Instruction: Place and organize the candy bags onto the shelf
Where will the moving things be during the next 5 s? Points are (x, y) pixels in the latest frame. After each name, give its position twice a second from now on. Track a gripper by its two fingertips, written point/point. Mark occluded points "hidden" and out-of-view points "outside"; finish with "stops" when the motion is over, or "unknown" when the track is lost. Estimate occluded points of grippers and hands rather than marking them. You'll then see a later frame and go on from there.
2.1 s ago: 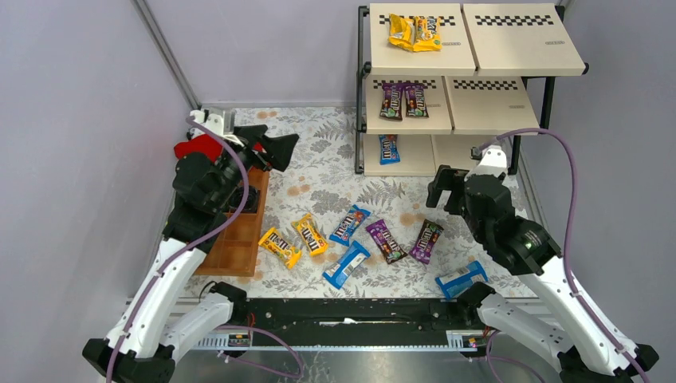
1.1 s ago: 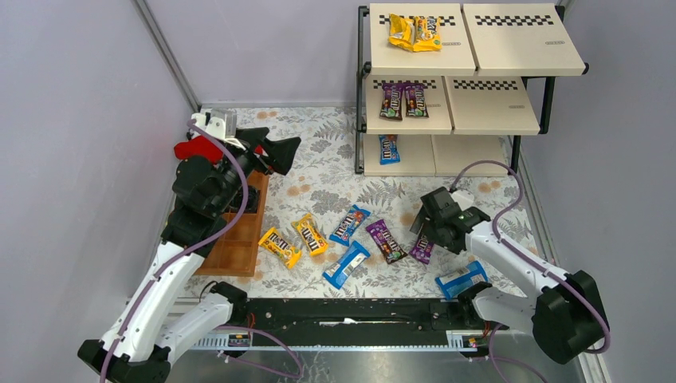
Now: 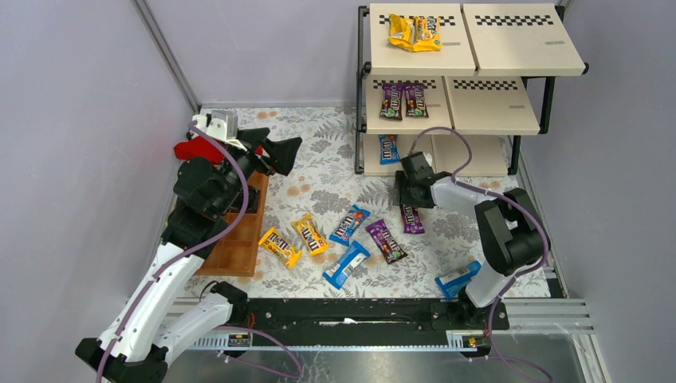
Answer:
purple candy bag: (411, 214) (411, 214) (411, 214) (408, 212) (405, 210) (411, 204) (440, 182) (476, 139) (480, 108) (474, 108) (465, 103)
robot's left gripper: (270, 128)/(300, 136) (273, 129)/(302, 137) (273, 129)/(303, 138) (273, 129)/(303, 138) (275, 130)/(305, 138) (276, 130)/(306, 138) (277, 130)/(307, 139) (275, 130)/(305, 139) (277, 131)/(307, 140) (286, 135)/(317, 146) (285, 135)/(316, 146)
robot's right gripper: (399, 203)/(419, 204) (413, 212)/(438, 221) (411, 223)/(423, 237) (416, 214)/(421, 228) (416, 212)/(418, 219) (417, 212)/(417, 212) (452, 182)/(452, 182) (480, 138)/(480, 138) (487, 107)/(487, 107) (480, 114)/(480, 114) (473, 114)/(473, 114)

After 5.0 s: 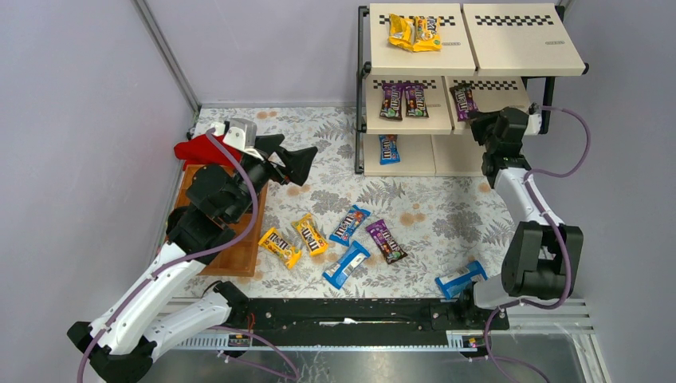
purple candy bag: (387, 241) (387, 241) (387, 241) (387, 241) (387, 241) (387, 241) (383, 239) (380, 236) (379, 236) (378, 236) (375, 231)
robot's right gripper: (473, 114)/(473, 114) (472, 108)/(472, 109) (472, 104)/(479, 123) (420, 169)/(443, 181) (397, 239)/(420, 250) (392, 249)/(405, 262) (395, 244)/(400, 248) (403, 208)/(424, 220) (399, 230)/(418, 245) (385, 233)/(395, 245) (390, 238)/(390, 239)

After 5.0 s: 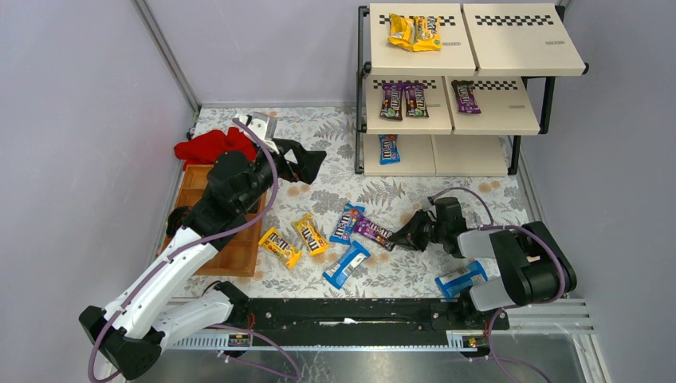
purple candy bag: (374, 233) (394, 202) hidden hidden (527, 123) (516, 118) (499, 105) (494, 101) stops
robot's right gripper: (389, 238)/(390, 240) (405, 206)/(405, 206) (457, 196)/(457, 196) (522, 183)/(522, 183) (531, 138)/(531, 138) (520, 126)/(520, 126) (504, 116)/(504, 116) (499, 109)/(499, 109) (497, 108)/(497, 108) (496, 106)/(498, 112) (491, 118)/(502, 133)

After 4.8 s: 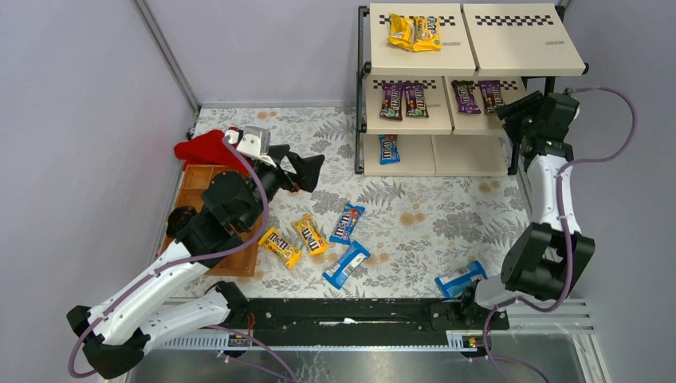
robot's left gripper: (291, 146)/(323, 154) (287, 144)/(320, 153) (284, 143)/(317, 150) (283, 142)/(316, 149) (286, 143)/(318, 151) (286, 143)/(318, 151) (303, 153)/(333, 159) (322, 235)/(343, 234) (328, 274)/(344, 273) (328, 276)/(341, 275) (327, 268)/(340, 268)
robot's right gripper: (497, 109)/(505, 124) (416, 167)/(433, 173) (346, 230)/(363, 228) (318, 231)/(323, 230) (349, 233)/(357, 233) (366, 213)/(386, 215) (364, 213)/(383, 217) (359, 236)/(374, 238) (350, 248)/(361, 251) (351, 254)/(358, 257) (357, 262)/(361, 265)

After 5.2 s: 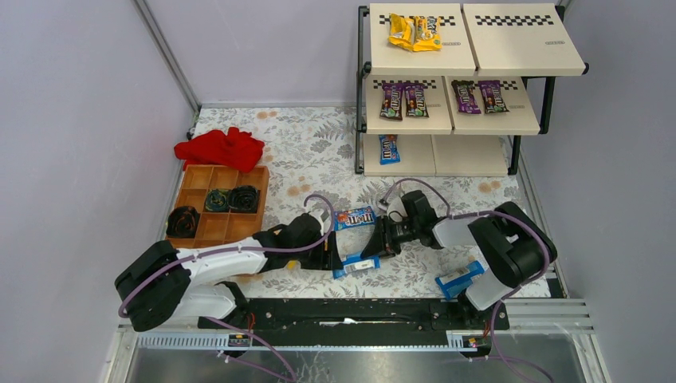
blue candy bag with white label: (356, 264) (371, 233) (397, 186) (419, 183) (428, 177) (422, 158) (414, 149) (410, 146) stops
robot's left gripper: (325, 265)/(342, 266) (320, 196)/(350, 204) (276, 126)/(312, 131) (273, 136)/(309, 139) stops
robot's right gripper: (361, 256)/(364, 258) (375, 230)/(377, 230) (411, 167)/(414, 167) (416, 188)/(418, 189) (432, 178)/(433, 180) (431, 157)/(432, 159) (416, 148)/(417, 150) (411, 145)/(412, 147) (408, 143)/(411, 150) (404, 143)/(409, 155) (405, 147)/(412, 160)

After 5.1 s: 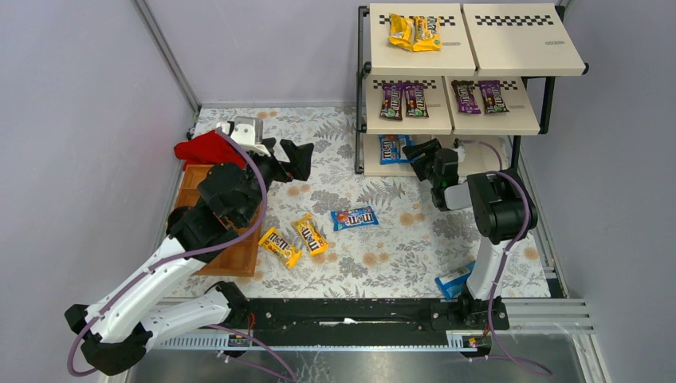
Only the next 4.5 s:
blue candy bag with white label: (462, 280) (462, 280) (462, 280) (462, 280) (462, 280) (462, 280) (460, 278) (455, 271) (430, 235) (424, 228)
robot's right gripper: (405, 148)/(412, 160) (407, 153)/(412, 162) (407, 152)/(414, 162) (406, 160)/(415, 171) (423, 197)/(446, 215) (457, 242)/(478, 265) (461, 253)/(475, 279) (450, 248)/(465, 273) (398, 221)/(423, 231) (414, 206)/(440, 217)

